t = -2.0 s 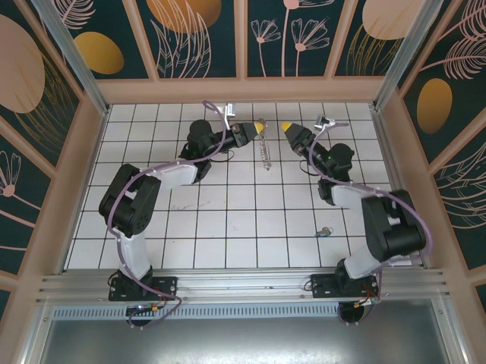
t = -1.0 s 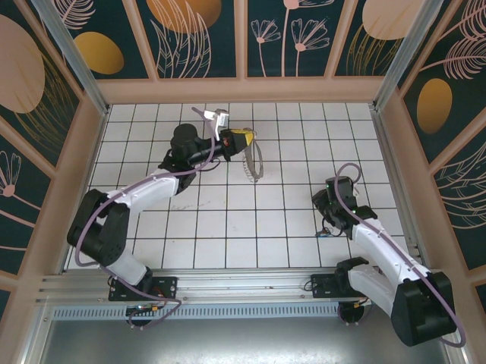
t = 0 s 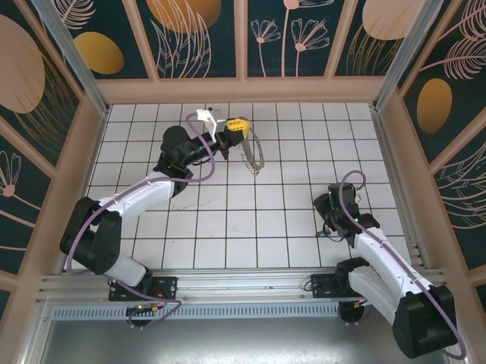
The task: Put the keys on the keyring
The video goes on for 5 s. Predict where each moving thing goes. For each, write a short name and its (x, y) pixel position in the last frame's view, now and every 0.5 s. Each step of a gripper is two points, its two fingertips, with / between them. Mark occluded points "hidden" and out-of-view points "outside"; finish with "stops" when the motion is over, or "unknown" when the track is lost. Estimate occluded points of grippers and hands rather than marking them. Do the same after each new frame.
large metal keyring with small rings: (251, 146) (251, 147) (260, 154) (262, 160) (266, 158) (264, 165) (264, 158) (265, 158) (265, 157) (266, 154) (266, 148)
robot's left gripper: (248, 124)/(248, 124) (248, 127)/(248, 127) (254, 131)/(254, 131) (262, 138)/(262, 138) (265, 140)/(265, 140) (265, 140)/(265, 140) (265, 138)/(265, 138) (265, 138)/(265, 138) (265, 139)/(265, 139) (264, 137)/(265, 137) (259, 127)/(260, 129)
robot's right gripper: (320, 201)/(326, 210) (319, 198)/(325, 207) (305, 158)/(310, 164) (292, 125)/(295, 125) (275, 131)/(276, 131) (272, 138)/(273, 137) (270, 139)/(271, 139) (272, 140)/(274, 139) (270, 138)/(272, 138) (269, 136)/(269, 136) (273, 129)/(274, 129)

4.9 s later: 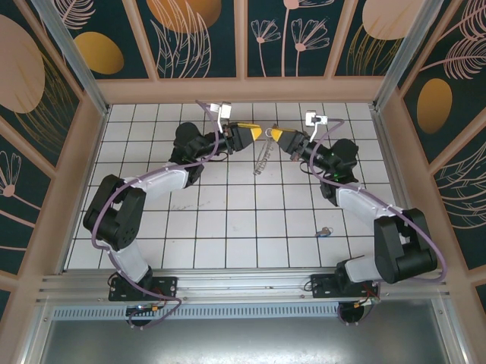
large metal keyring with small rings: (267, 149) (265, 143) (260, 146) (258, 149) (262, 144) (261, 146) (260, 151) (258, 156) (258, 160) stops
key with blue tag: (324, 232) (324, 232) (324, 232) (324, 232) (324, 232) (324, 232) (324, 232) (324, 232) (324, 232) (323, 232) (316, 223)
robot's left gripper: (259, 128)/(260, 130) (257, 122)/(257, 123) (256, 121)/(256, 121) (260, 124)/(260, 125) (261, 125)/(261, 126) (260, 125)/(260, 125) (262, 130)/(262, 130) (258, 133)/(258, 133) (256, 140)/(256, 140) stops
robot's right gripper: (273, 130)/(273, 130) (273, 122)/(273, 122) (268, 122)/(268, 122) (267, 121)/(267, 121) (266, 122)/(266, 122) (265, 122)/(265, 122) (285, 123)/(288, 125) (308, 170)/(316, 177) (321, 212)/(329, 222) (322, 220)/(332, 231) (319, 218)/(321, 220)

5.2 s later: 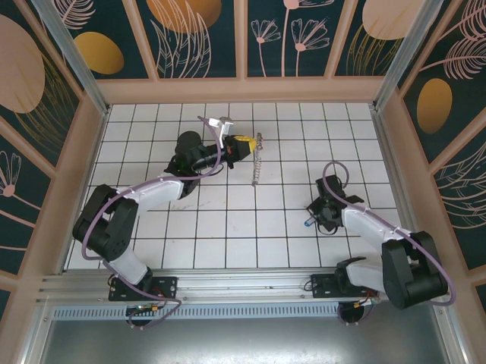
key with blue tag: (312, 218) (311, 217) (309, 216) (307, 215) (294, 209) (291, 208) (290, 208) (288, 208) (287, 206) stops
robot's right gripper: (317, 214)/(317, 215) (304, 190)/(305, 190) (312, 204)/(322, 214) (308, 211)/(317, 218) (289, 198)/(297, 202) (292, 199)/(302, 204) (291, 205)/(300, 208) (290, 201)/(290, 201) (286, 198)/(286, 198) stops

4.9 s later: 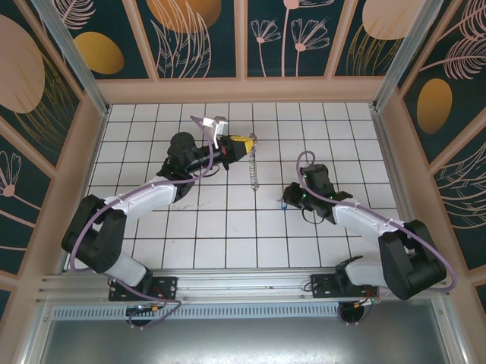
key with blue tag: (283, 202) (292, 214) (292, 214) (293, 214) (291, 214) (289, 211) (288, 205) (290, 199) (290, 210) stops
robot's right gripper: (285, 194)/(285, 194) (292, 211)/(298, 213) (295, 207)/(302, 209) (289, 210)/(299, 211) (287, 211)/(297, 210) (289, 207)/(289, 207) (289, 200)/(289, 200) (294, 198)/(294, 198) (288, 206)/(293, 206) (288, 203)/(292, 204) (287, 211)/(292, 212)

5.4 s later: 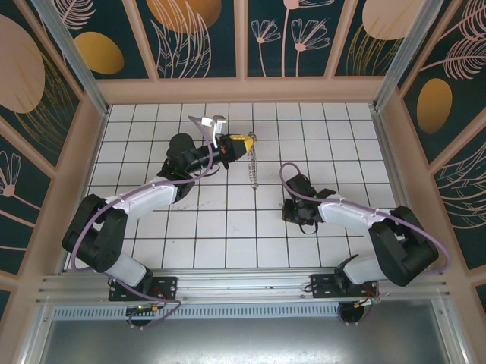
key with blue tag: (292, 212) (291, 208) (289, 204) (289, 203) (289, 203) (289, 203) (289, 203) stops
robot's right gripper: (287, 215)/(292, 216) (289, 210)/(294, 211) (293, 207)/(297, 208) (294, 205)/(295, 205) (291, 205)/(296, 207) (292, 207)/(297, 210) (292, 207)/(297, 209) (288, 199)/(293, 201) (289, 200)/(291, 201) (287, 202)/(292, 203) (285, 203)/(290, 205)

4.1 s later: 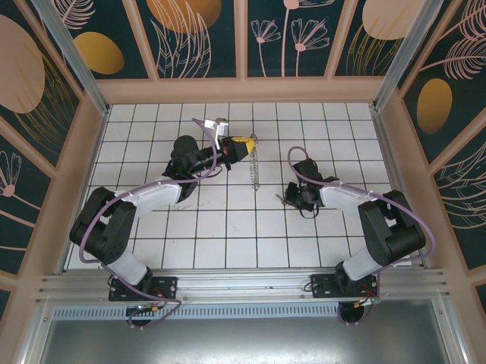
large metal keyring with small rings: (254, 162) (254, 162) (254, 162) (254, 162) (254, 162) (254, 162) (254, 162) (258, 159) (259, 157) (250, 147) (255, 152)
key with blue tag: (286, 201) (286, 201) (286, 201) (286, 195) (286, 183) (287, 172) (286, 164) (285, 158) (288, 151) (283, 148) (268, 149)
robot's left gripper: (253, 142)/(253, 142) (253, 142)/(253, 142) (253, 142)/(253, 142) (253, 142)/(253, 142) (253, 142)/(253, 142) (253, 143)/(253, 143) (254, 141)/(254, 141) (259, 138)/(259, 138) (260, 136)/(260, 136) (251, 128)/(251, 128) (251, 131)/(251, 131)
robot's right gripper: (288, 200)/(290, 201) (287, 202)/(292, 204) (285, 204)/(289, 205) (283, 202)/(287, 204) (285, 200)/(285, 200) (291, 171)/(291, 171) (291, 159)/(291, 159) (289, 152)/(289, 152) (293, 143)/(293, 143) (289, 141)/(289, 141) (270, 142)/(271, 142)

